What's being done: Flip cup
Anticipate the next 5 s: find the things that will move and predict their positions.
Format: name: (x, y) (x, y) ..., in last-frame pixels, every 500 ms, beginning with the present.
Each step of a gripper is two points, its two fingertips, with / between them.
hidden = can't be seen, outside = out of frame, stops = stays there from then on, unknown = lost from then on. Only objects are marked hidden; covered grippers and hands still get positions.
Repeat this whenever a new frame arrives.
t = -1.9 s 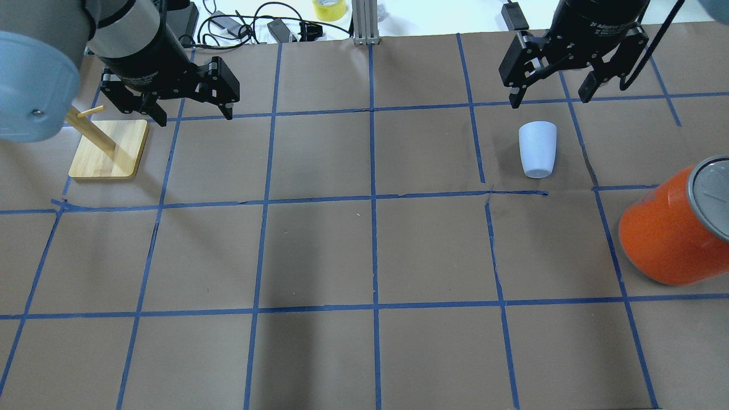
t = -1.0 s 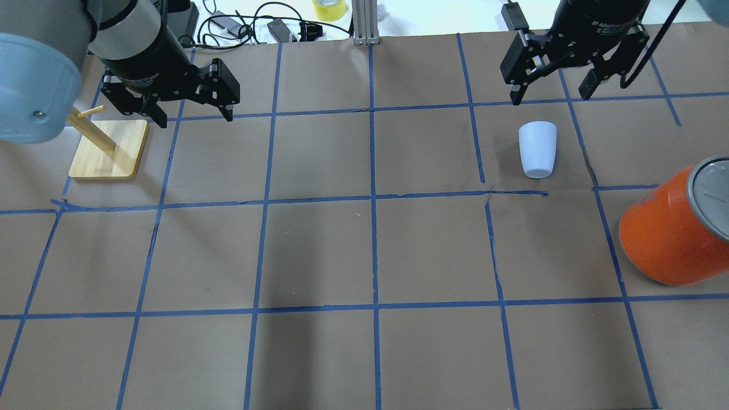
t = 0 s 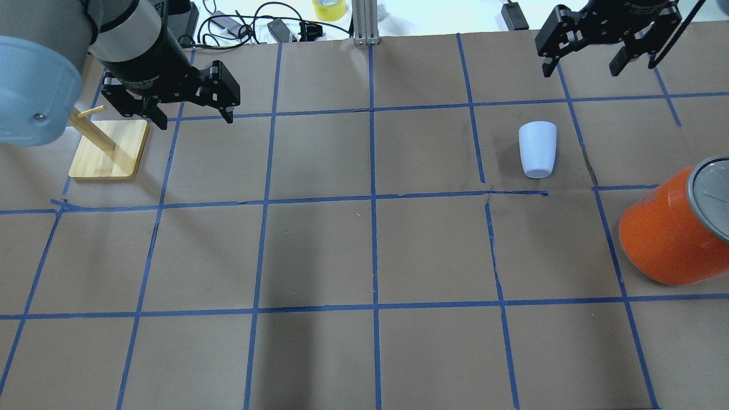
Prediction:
pale blue cup: (538, 149) (538, 149) (538, 149) (538, 149) (538, 149) (538, 149) (538, 149) (532, 144) (499, 146) (435, 157) (396, 169)
robot's right gripper: (555, 69)/(613, 70) (549, 84)/(599, 85) (533, 105)/(577, 109) (524, 122)/(565, 127) (520, 135)/(560, 139) (517, 144)/(557, 147) (521, 146)/(550, 146) (523, 140)/(536, 140) (475, 142)/(488, 137) (418, 157)/(427, 148) (380, 178)/(384, 166)

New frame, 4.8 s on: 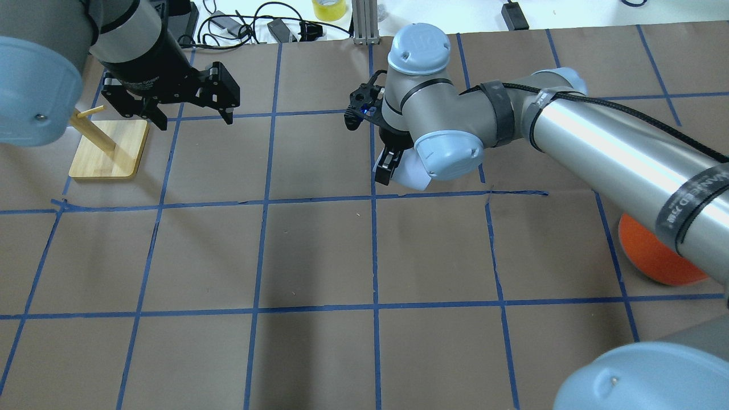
pale blue cup: (406, 166) (376, 175) (361, 183) (351, 189) (349, 191) (346, 192) (343, 192) stops
robot's left gripper: (168, 125)/(228, 119) (168, 126)/(228, 119) (169, 126)/(228, 119) (169, 126)/(228, 119) (170, 126)/(230, 119) (180, 129)/(235, 120) (212, 133)/(258, 117) (224, 142)/(263, 123) (274, 169)/(303, 147) (304, 184)/(326, 161) (319, 188)/(337, 167)
robot's right gripper: (389, 172)/(394, 161) (362, 186)/(362, 173) (344, 198)/(342, 186) (340, 198)/(339, 186) (339, 199)/(338, 186) (340, 203)/(338, 180) (340, 206)/(338, 173) (354, 181)/(355, 145) (396, 151)/(407, 111) (439, 117)/(470, 83) (504, 75)/(556, 50)

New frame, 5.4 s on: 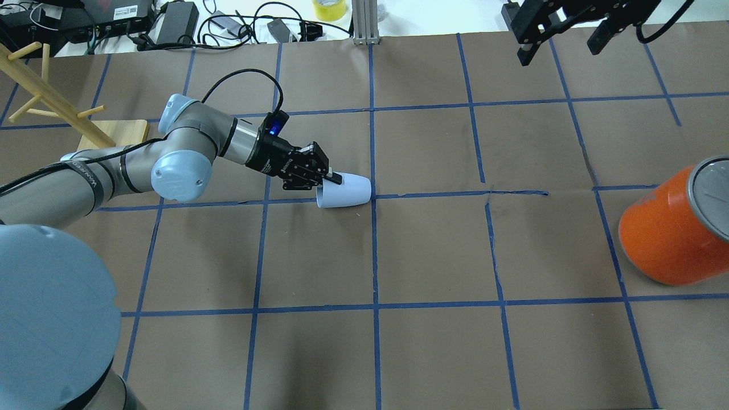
pale blue cup: (343, 190) (326, 154) (280, 124) (253, 129) (226, 133) (214, 134) stops
robot's left gripper: (336, 185)/(342, 177) (334, 133)/(335, 132) (290, 114)/(292, 113) (245, 111)/(247, 112) (228, 128)/(230, 129) (227, 135)/(229, 136) (214, 131)/(235, 136) (202, 109)/(243, 117) (198, 104)/(249, 112) (193, 124)/(248, 129) (186, 119)/(244, 123)
robot's right gripper: (524, 60)/(587, 51) (544, 59)/(613, 54) (547, 61)/(616, 55) stops

